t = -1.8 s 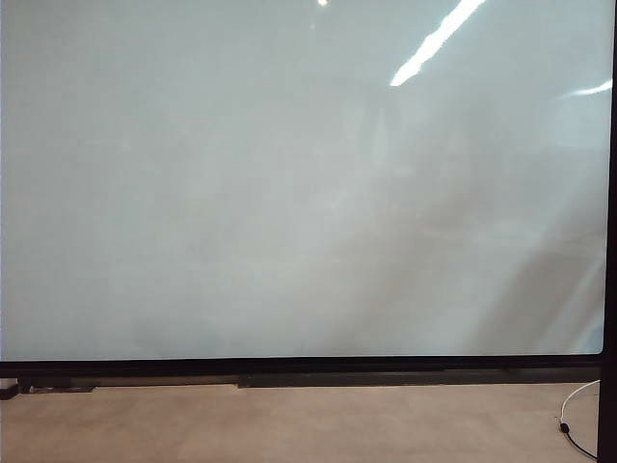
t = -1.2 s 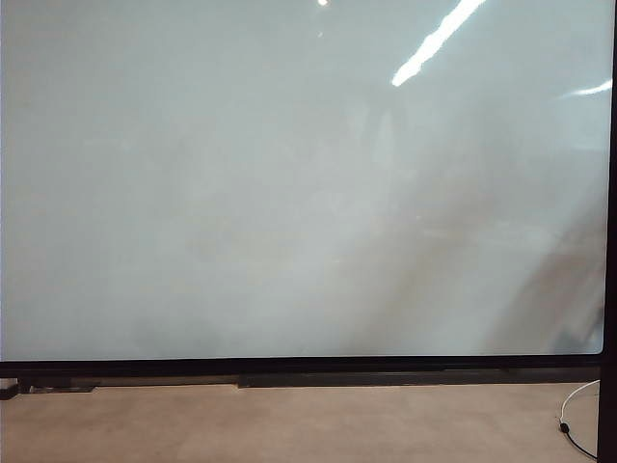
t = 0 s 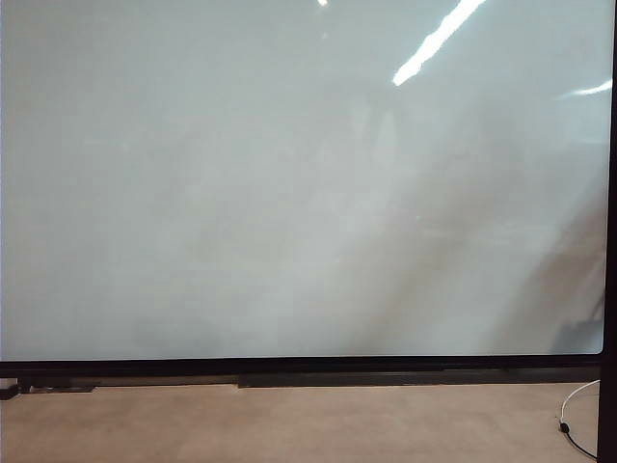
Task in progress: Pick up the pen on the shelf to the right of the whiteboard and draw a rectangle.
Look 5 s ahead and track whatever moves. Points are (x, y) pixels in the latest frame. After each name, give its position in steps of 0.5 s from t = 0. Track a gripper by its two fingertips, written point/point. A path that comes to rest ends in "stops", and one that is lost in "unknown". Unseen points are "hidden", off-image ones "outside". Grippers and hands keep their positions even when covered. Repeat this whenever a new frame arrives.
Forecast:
white marker pen with black tip: hidden hidden hidden hidden hidden hidden hidden (575, 126) (468, 172) (390, 219) (382, 223)
robot's right gripper: outside outside outside outside outside outside outside (601, 102)/(609, 101) (466, 160)/(472, 158) (403, 202)/(408, 199) (390, 205)/(395, 202)

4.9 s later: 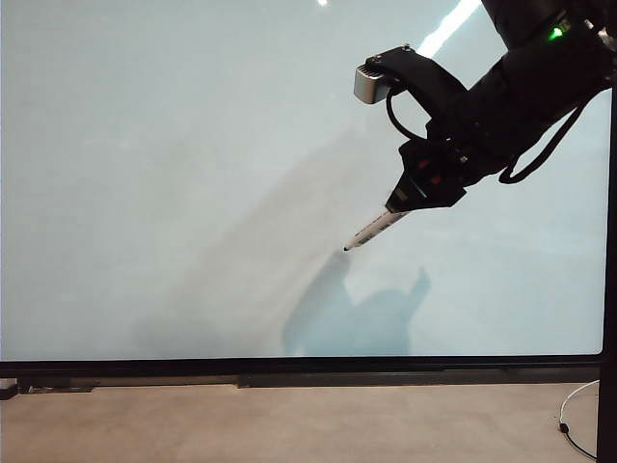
white marker pen with black tip: (380, 225) (389, 219) (392, 220) (391, 216) (393, 205) (395, 194) (397, 169) (398, 145) (400, 136) (401, 129) (409, 135)
robot's right gripper: (391, 206)/(395, 203) (401, 201)/(405, 197) (404, 202)/(409, 199) (405, 196)/(409, 193) (406, 181)/(410, 178) (406, 171)/(411, 168) (408, 150)/(412, 147) (410, 121)/(415, 118) (411, 112)/(416, 109) (413, 111)/(419, 110) (424, 117)/(430, 118)

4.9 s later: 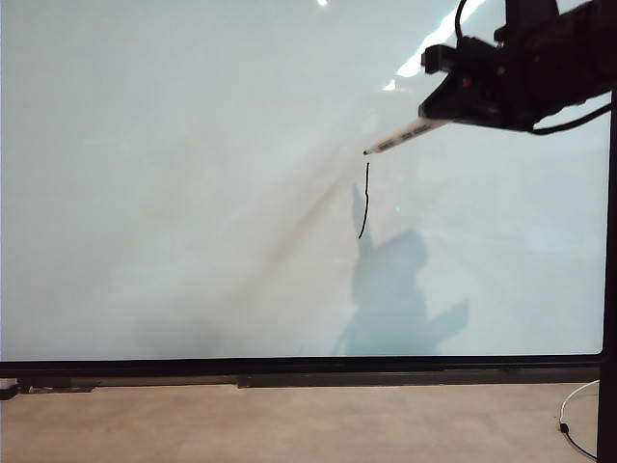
white marker pen with black tip: (409, 132) (414, 153) (413, 152) (411, 152) (415, 151) (425, 149) (438, 148) (460, 147) (479, 145) (464, 157) (443, 171)
robot's right gripper: (425, 111)/(431, 112) (432, 134)/(438, 136) (430, 134)/(435, 136) (428, 135)/(433, 137) (434, 133)/(439, 135) (447, 127)/(453, 128) (462, 130)/(467, 132) (483, 124)/(489, 125) (502, 122)/(507, 122) (511, 117)/(517, 118) (490, 121)/(495, 122)

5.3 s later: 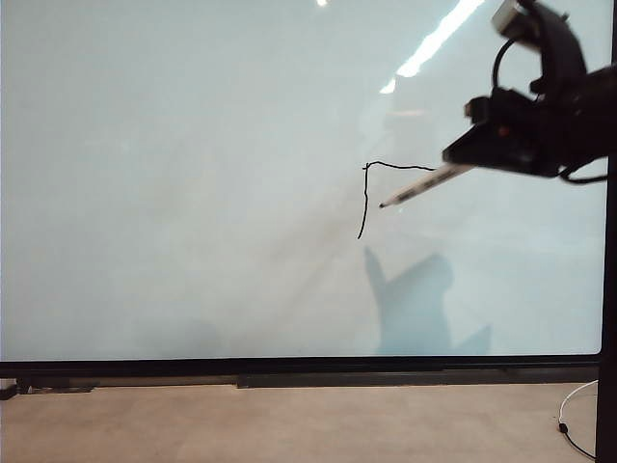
white marker pen with black tip: (430, 180) (404, 206) (401, 214) (413, 217) (440, 211) (458, 211) (477, 211) (485, 200) (488, 192) (487, 199) (480, 205)
robot's right gripper: (448, 157)/(453, 158) (415, 196)/(420, 197) (417, 192)/(422, 193) (427, 194)/(433, 195) (457, 188)/(463, 188) (477, 189)/(483, 190) (496, 184)/(502, 185) (508, 174)/(514, 175) (498, 163)/(504, 162) (496, 168)/(501, 164) (483, 172)/(488, 169)

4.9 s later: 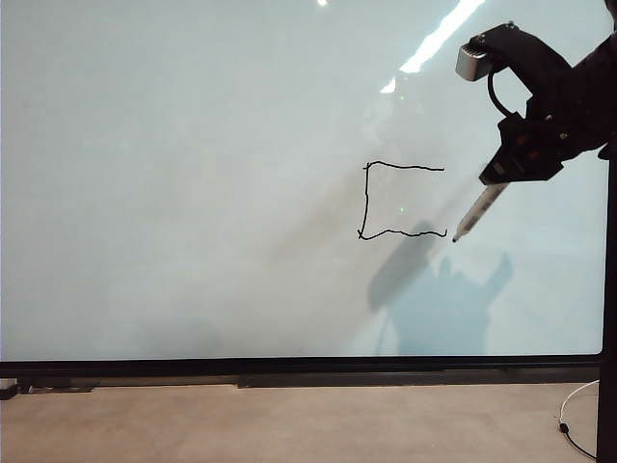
white marker pen with black tip: (482, 205) (473, 205) (469, 198) (475, 171) (477, 157) (478, 139) (475, 126) (486, 119) (539, 114) (595, 107) (615, 107)
robot's right gripper: (485, 177)/(490, 174) (474, 178)/(478, 175) (473, 172)/(478, 169) (478, 142)/(483, 139) (480, 126)/(485, 123) (478, 107)/(483, 104) (477, 94)/(482, 90) (490, 89)/(496, 86) (549, 71)/(556, 70) outside outside

